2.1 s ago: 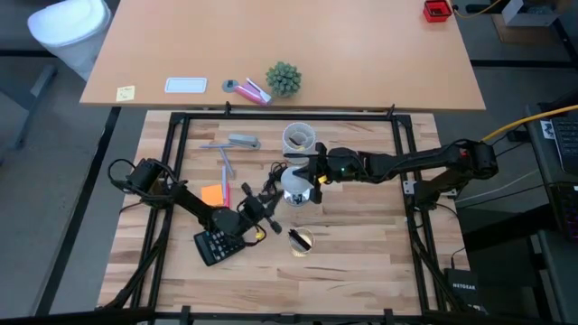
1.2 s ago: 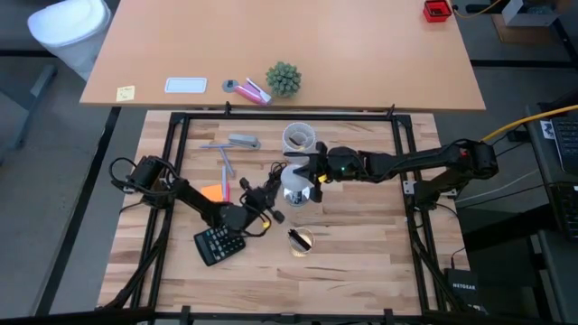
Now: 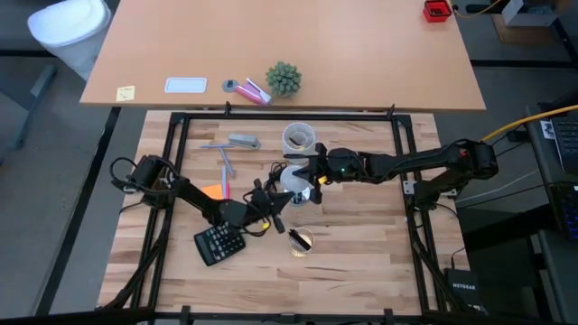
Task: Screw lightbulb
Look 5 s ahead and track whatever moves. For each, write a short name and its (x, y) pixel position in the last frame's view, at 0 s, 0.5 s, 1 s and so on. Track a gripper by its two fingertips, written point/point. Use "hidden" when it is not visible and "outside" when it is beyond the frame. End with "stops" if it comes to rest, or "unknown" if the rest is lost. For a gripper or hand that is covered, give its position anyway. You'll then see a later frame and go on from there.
robot's left gripper: (294, 194)/(294, 194) (289, 184)/(289, 184) (281, 171)/(281, 171) (289, 191)/(289, 191) (296, 192)/(296, 192) (289, 182)/(289, 182) (282, 170)/(282, 170) (290, 190)/(290, 190) (294, 194)/(294, 195) (287, 184)/(287, 184) (282, 174)/(283, 174)

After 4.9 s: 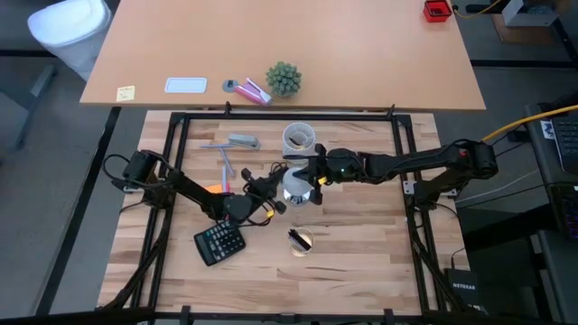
robot's left gripper: (283, 175)/(283, 175) (282, 175)/(282, 176) (281, 176)/(281, 177) (286, 191)/(286, 191) (288, 187)/(288, 188) (282, 176)/(283, 176) (277, 172)/(277, 172) (287, 195)/(287, 195) (286, 187)/(286, 188) (280, 178)/(280, 178) (274, 177)/(274, 177)
robot's right gripper: (294, 178)/(294, 178) (292, 175)/(292, 175) (306, 161)/(306, 161) (313, 164)/(313, 164) (312, 173)/(312, 173) (312, 187)/(312, 187) (313, 181)/(313, 181) (313, 169)/(313, 169) (310, 174)/(310, 174) (308, 186)/(308, 186) (312, 177)/(312, 177)

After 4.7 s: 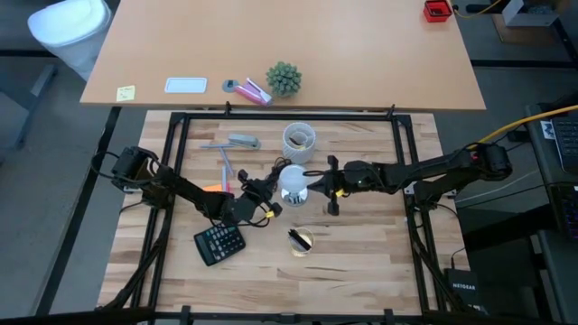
robot's left gripper: (279, 177)/(279, 178) (275, 181)/(275, 181) (283, 191)/(284, 191) (283, 187)/(283, 187) (284, 195)/(284, 195) (284, 188)/(284, 188) (278, 180)/(278, 180) (275, 180)/(275, 180) (282, 187)/(282, 188) (275, 179)/(275, 179) (272, 179)/(272, 179)
robot's right gripper: (308, 187)/(308, 187) (315, 169)/(315, 169) (308, 173)/(308, 173) (307, 175)/(307, 175) (307, 168)/(307, 168) (305, 176)/(305, 176) (304, 188)/(304, 188) (308, 167)/(308, 167) (303, 170)/(303, 170) (302, 178)/(302, 178) (301, 183)/(301, 183)

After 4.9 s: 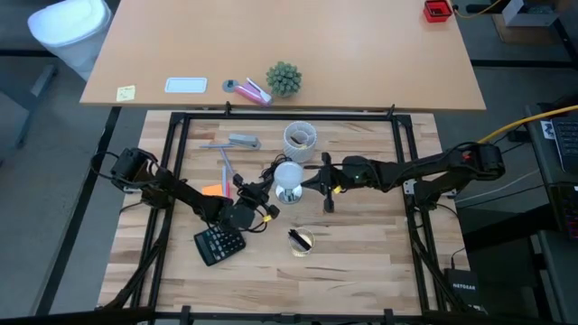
robot's left gripper: (274, 179)/(274, 179) (273, 188)/(273, 188) (281, 192)/(282, 193) (283, 186)/(283, 186) (276, 179)/(276, 179) (276, 188)/(276, 188) (275, 180)/(276, 181) (267, 160)/(267, 160) (262, 137)/(262, 137) (274, 114)/(274, 114) (272, 142)/(272, 142)
robot's right gripper: (301, 184)/(301, 184) (305, 164)/(305, 164) (303, 166)/(303, 166) (302, 169)/(302, 169) (301, 180)/(301, 180) (301, 181)/(301, 181) (308, 172)/(308, 172) (309, 162)/(309, 162) (307, 174)/(307, 174) (305, 175)/(305, 175) (300, 182)/(300, 182)

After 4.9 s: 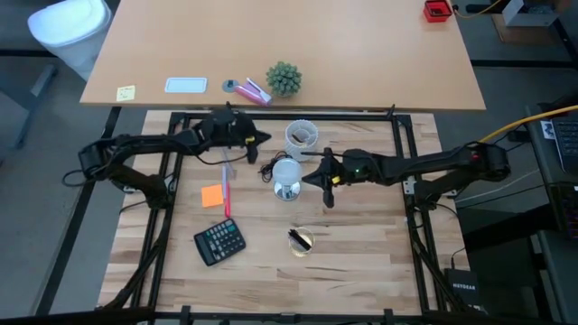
robot's left gripper: (271, 136)/(271, 137) (276, 158)/(276, 158) (278, 169)/(278, 169) (275, 180)/(275, 180) (277, 198)/(277, 198) (277, 160)/(277, 160) (275, 159)/(275, 159) (275, 169)/(275, 169) (278, 188)/(278, 188) (277, 164)/(277, 164) (273, 157)/(273, 157)
robot's right gripper: (302, 179)/(302, 179) (299, 183)/(299, 183) (300, 179)/(300, 179) (303, 171)/(303, 171) (305, 171)/(305, 171) (301, 186)/(301, 186) (297, 181)/(297, 181) (298, 175)/(298, 175) (301, 167)/(301, 167) (301, 172)/(301, 172) (298, 181)/(298, 180)

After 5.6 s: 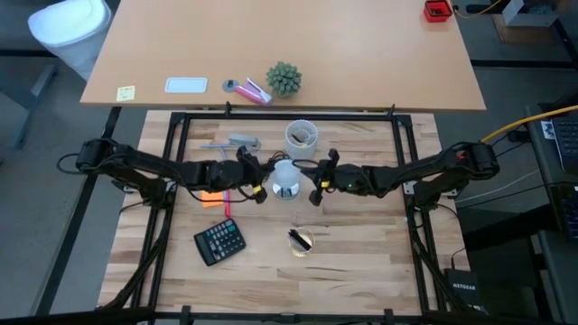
black bundled power cord: (273, 167) (273, 167) (273, 167) (273, 167) (272, 167) (265, 169) (264, 169) (264, 170) (263, 173) (261, 181) (259, 183)
robot's left gripper: (275, 170)/(275, 171) (277, 180)/(277, 181) (274, 156)/(274, 156) (278, 160)/(278, 161) (280, 171)/(280, 171) (283, 173)/(283, 173) (273, 154)/(273, 154) (272, 161)/(272, 161) (273, 172)/(273, 172) (272, 177)/(272, 177) (269, 177)/(269, 177)
robot's right gripper: (301, 170)/(301, 170) (302, 158)/(302, 158) (299, 182)/(299, 182) (297, 183)/(297, 183) (299, 173)/(299, 173) (300, 170)/(300, 170) (298, 179)/(298, 179) (296, 176)/(296, 176) (299, 163)/(299, 163) (298, 163)/(298, 163) (304, 163)/(304, 163)

